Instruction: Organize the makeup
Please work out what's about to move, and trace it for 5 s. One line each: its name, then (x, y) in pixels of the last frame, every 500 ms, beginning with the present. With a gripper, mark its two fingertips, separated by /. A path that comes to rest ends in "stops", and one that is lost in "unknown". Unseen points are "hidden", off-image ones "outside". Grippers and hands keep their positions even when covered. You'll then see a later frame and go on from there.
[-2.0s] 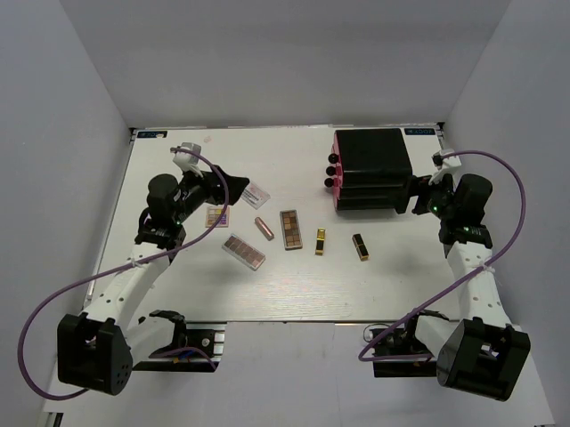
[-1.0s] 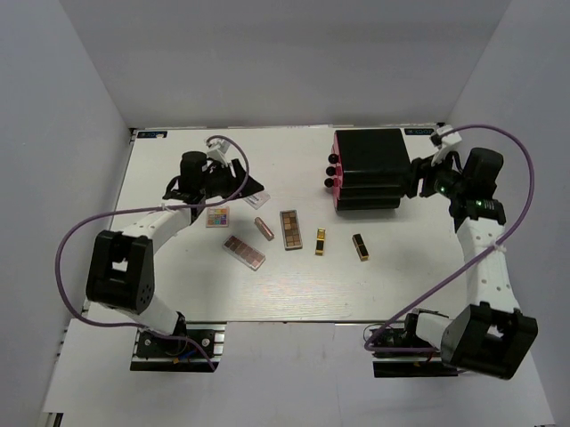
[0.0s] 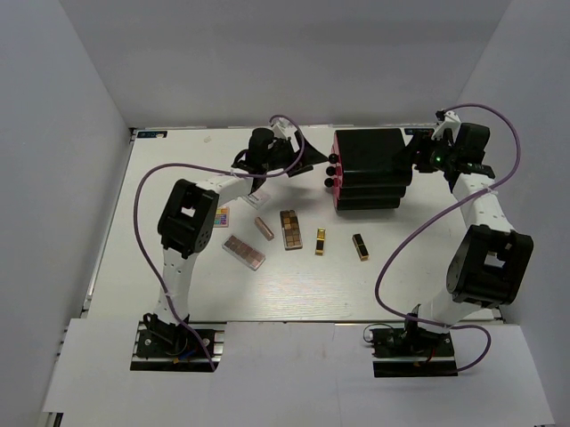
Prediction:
robot's left gripper: (313, 167)/(328, 158) (326, 162)/(337, 153) (330, 160)/(338, 153) (332, 160)/(338, 152) (333, 161)/(337, 155) (329, 162)/(332, 157) (307, 165)/(312, 161) (292, 172)/(305, 162) (273, 155)/(289, 143) (249, 187)/(258, 184) (219, 205)/(242, 202)
robot's right gripper: (393, 157)/(409, 158) (394, 159)/(407, 160) (396, 158)/(407, 159) (397, 158)/(407, 159) (397, 158)/(406, 159) (399, 156)/(407, 156) (399, 155)/(407, 156) (394, 157)/(412, 158) (397, 154)/(418, 153) (382, 196)/(390, 189) (348, 259)/(356, 247)

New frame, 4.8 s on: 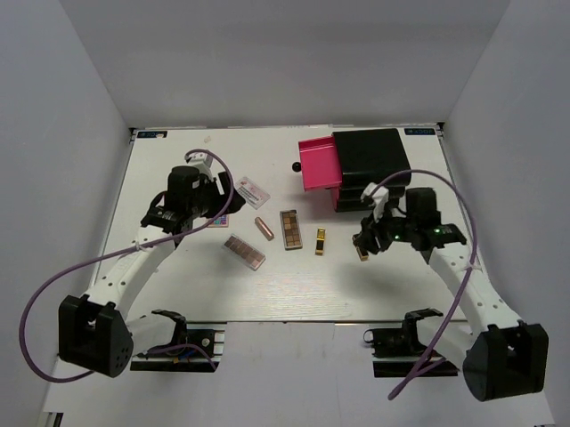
black lipstick with gold trim: (360, 247) (360, 247) (359, 247) (350, 237) (332, 205) (313, 144) (315, 155) (305, 164) (302, 165) (302, 165) hidden
rose gold lipstick tube: (265, 229) (265, 229) (265, 229) (265, 229) (265, 229) (265, 229) (265, 229) (265, 229) (263, 228) hidden (316, 170)
robot's left gripper: (223, 203)/(245, 199) (218, 205)/(242, 203) (220, 206)/(244, 204) (231, 215)/(253, 213) (238, 229)/(261, 226) (243, 222)/(269, 218) (247, 224)/(273, 219) (251, 225)/(274, 220) (262, 225)/(269, 223) (270, 189)/(278, 188) (311, 163)/(318, 161)
robot's right gripper: (353, 242)/(360, 233) (351, 258)/(366, 243) (356, 257)/(371, 245) (357, 254)/(363, 250) (335, 218)/(339, 212) (314, 152)/(320, 148) (318, 157)/(329, 150) (326, 160)/(338, 151) (333, 173)/(345, 165) (341, 205)/(347, 200) (339, 218)/(341, 216)

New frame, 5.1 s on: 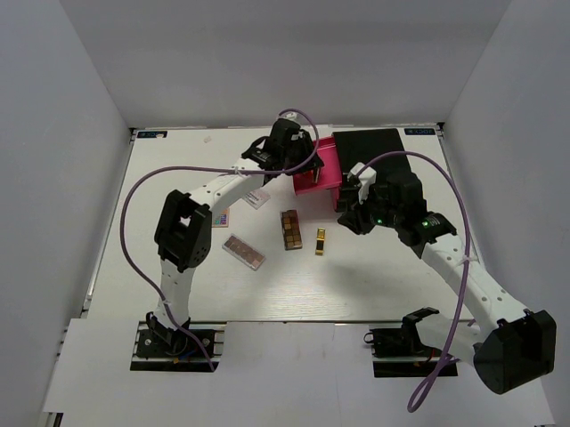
rose gold lipstick tube: (316, 170) (309, 173) stops
gold and black lipstick: (320, 242) (320, 242) (320, 242) (320, 242) (320, 241) (314, 236) (307, 184) (305, 165) (312, 168) stops
robot's left gripper: (312, 166)/(324, 163) (310, 160)/(326, 156) (226, 187)/(255, 190) (223, 192)/(253, 196) (224, 192)/(253, 196) (226, 194)/(255, 198) (229, 197)/(258, 202) (235, 204)/(263, 209) (242, 206)/(268, 210) (259, 201)/(267, 201) (258, 188)/(275, 181)
robot's right gripper: (338, 220)/(343, 215) (331, 229)/(337, 222) (319, 248)/(331, 236) (314, 250)/(333, 238) (316, 247)/(329, 240) (317, 243)/(323, 238) (306, 189)/(312, 183) (309, 164)/(319, 157) (316, 164)/(325, 157) (373, 130)/(380, 128) (384, 145)/(407, 143)

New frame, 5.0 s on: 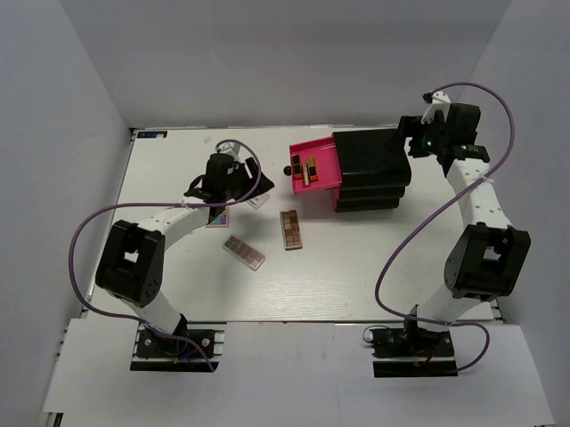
black organizer with pink drawers: (363, 169) (363, 169) (365, 169) (373, 168) stops
black lipstick with gold trim: (297, 166) (297, 166) (299, 165) (307, 164) (307, 164) (314, 160) (325, 158) (338, 157) hidden hidden hidden
rose gold lipstick tube: (305, 174) (306, 174) (308, 173) (316, 172) (316, 172) (323, 168) (334, 166) hidden hidden hidden hidden
gold and black lipstick: (312, 168) (312, 168) (315, 167) (323, 166) (323, 165) (330, 163) (341, 162) hidden hidden hidden hidden
robot's left gripper: (257, 190)/(274, 183) (277, 182)/(288, 174) (286, 176)/(294, 167) (295, 171)/(302, 163) (297, 171)/(303, 162) (302, 165)/(307, 158) (315, 165)/(320, 159) (331, 165)/(336, 159) (339, 164)/(344, 158) (331, 172)/(338, 164) (317, 178)/(324, 169)
robot's right gripper: (385, 144)/(407, 142) (382, 148)/(398, 147) (381, 150)/(396, 149) (382, 149)/(398, 147) (405, 146)/(428, 146) (396, 148)/(410, 148) stops

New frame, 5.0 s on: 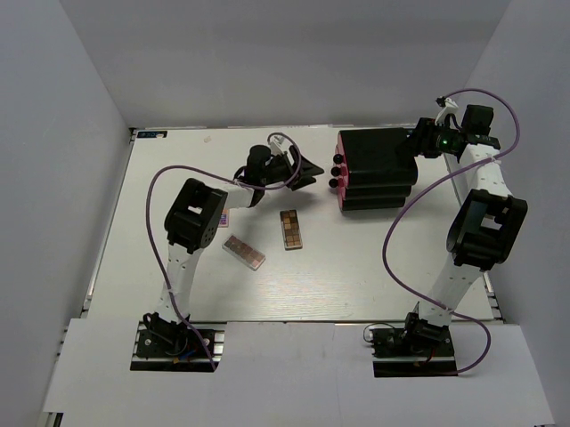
robot's left gripper: (316, 179)/(324, 170) (325, 171)/(332, 163) (330, 175)/(337, 166) (335, 172)/(339, 166) (333, 174)/(337, 169) (308, 176)/(311, 171) (299, 185)/(308, 173) (280, 166)/(292, 154) (239, 185)/(246, 184) (204, 209)/(221, 207) (200, 210)/(218, 208)
robot's right gripper: (395, 148)/(407, 149) (395, 148)/(406, 149) (394, 148)/(405, 149) (394, 148)/(405, 149) (394, 148)/(404, 149) (392, 148)/(403, 149) (388, 150)/(404, 152) (396, 153)/(416, 154) (365, 172)/(381, 153) (287, 238)/(300, 220) (280, 235)/(300, 220)

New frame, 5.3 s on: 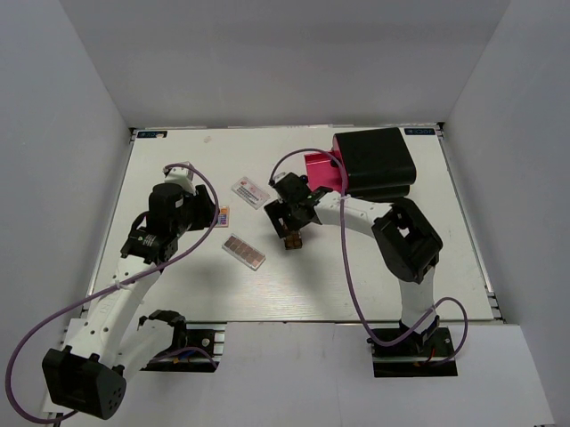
brown eyeshadow palette: (291, 230) (291, 226) (289, 207) (296, 176) hidden hidden (311, 153) (315, 160) (318, 166) stops
robot's left gripper: (200, 210)/(219, 208) (201, 210)/(219, 208) (202, 211)/(220, 209) (204, 211)/(222, 209) (205, 211)/(223, 210) (206, 212)/(223, 210) (206, 212)/(224, 211) (207, 213)/(224, 211) (207, 213)/(225, 211) (210, 213)/(226, 212) (220, 237)/(242, 231)
robot's right gripper: (280, 233)/(302, 220) (282, 232)/(298, 224) (280, 227)/(292, 217) (292, 170)/(308, 159) (300, 152)/(315, 141) (306, 142)/(321, 132) (305, 151)/(319, 139) (309, 160)/(322, 149) (308, 166)/(324, 153) (313, 144)/(313, 144) (330, 166)/(354, 152)

